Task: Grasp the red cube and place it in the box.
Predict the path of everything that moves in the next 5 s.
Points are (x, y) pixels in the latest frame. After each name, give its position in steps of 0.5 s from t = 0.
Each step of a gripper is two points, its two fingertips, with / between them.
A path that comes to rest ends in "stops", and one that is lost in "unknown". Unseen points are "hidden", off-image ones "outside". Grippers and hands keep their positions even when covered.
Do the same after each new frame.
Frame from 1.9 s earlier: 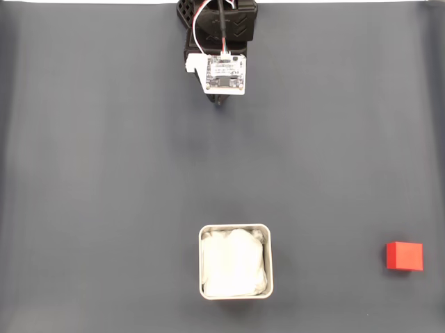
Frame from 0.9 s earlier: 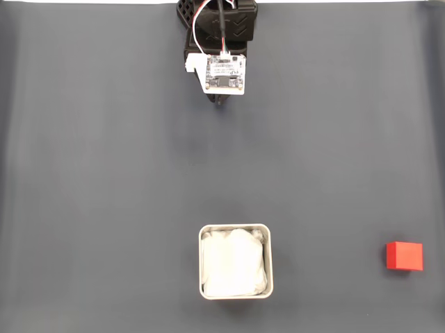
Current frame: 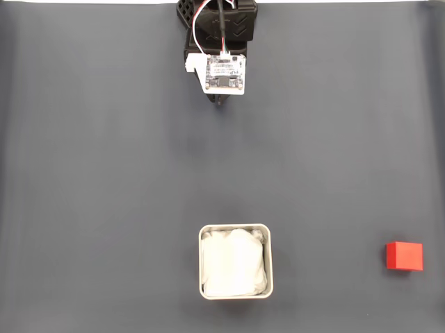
black robot gripper: (213, 102)/(220, 105) (214, 109)/(221, 111) (214, 115)/(221, 118) (221, 118)/(229, 120) (238, 116)/(246, 117) (255, 114)/(263, 113) (278, 115)/(287, 113) (304, 128)/(312, 126) (321, 151)/(330, 148) (338, 171)/(351, 166) (351, 192)/(372, 180)

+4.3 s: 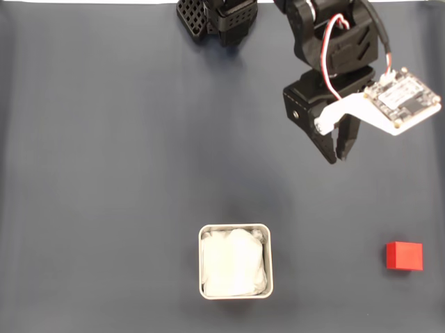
red cube: (405, 256) (405, 256) (405, 256) (405, 256) (405, 256) (405, 256) (405, 256) (405, 256) (408, 256) (415, 256) (419, 255)
black robot gripper: (333, 163)/(342, 160) (346, 184)/(363, 175) (359, 205)/(385, 189) (371, 224)/(405, 201) (375, 236)/(421, 206) (384, 249)/(430, 218) (390, 262)/(435, 230) (395, 267)/(439, 235) (397, 265)/(440, 235) (402, 265)/(442, 235) (407, 265)/(439, 240)

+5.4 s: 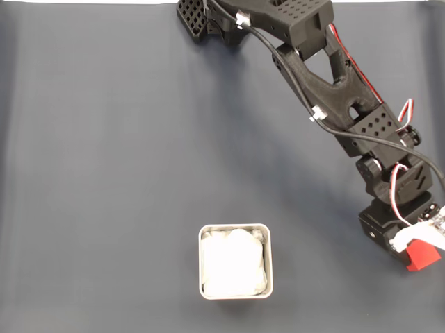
red cube: (421, 255) (424, 253) (425, 252) (427, 250) (415, 247) (383, 245) (351, 243) (318, 242) (291, 243) (270, 249) (256, 255)
black robot gripper: (410, 265)/(435, 243) (413, 263)/(437, 243) (413, 262)/(436, 242) (414, 262)/(439, 241) (401, 260)/(430, 240) (367, 256)/(400, 239) (333, 253)/(371, 238) (299, 251)/(339, 243) (273, 251)/(314, 249) (252, 256)/(293, 256) (238, 261)/(278, 263)

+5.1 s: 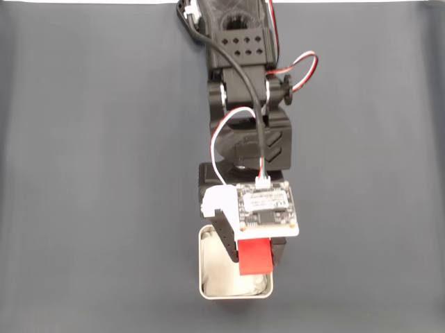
red cube: (254, 256) (249, 262) (238, 264) (237, 265) stops
black robot gripper: (236, 262)/(276, 264) (231, 266)/(270, 270) (220, 268)/(259, 272) (220, 265)/(283, 260) (220, 262)/(306, 248) (220, 261)/(316, 243) (220, 259)/(303, 241) (220, 239)/(275, 223) (218, 194)/(252, 185) (216, 148)/(229, 147) (225, 125)/(232, 126)

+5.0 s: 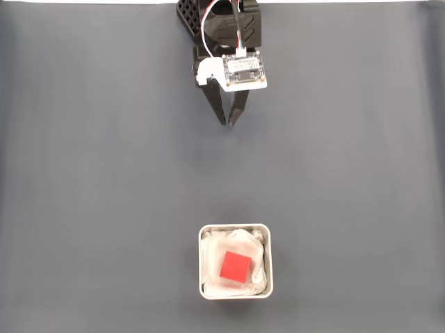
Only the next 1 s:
black robot gripper: (225, 125)/(232, 126) (222, 101)/(227, 102) (220, 101)/(227, 103)

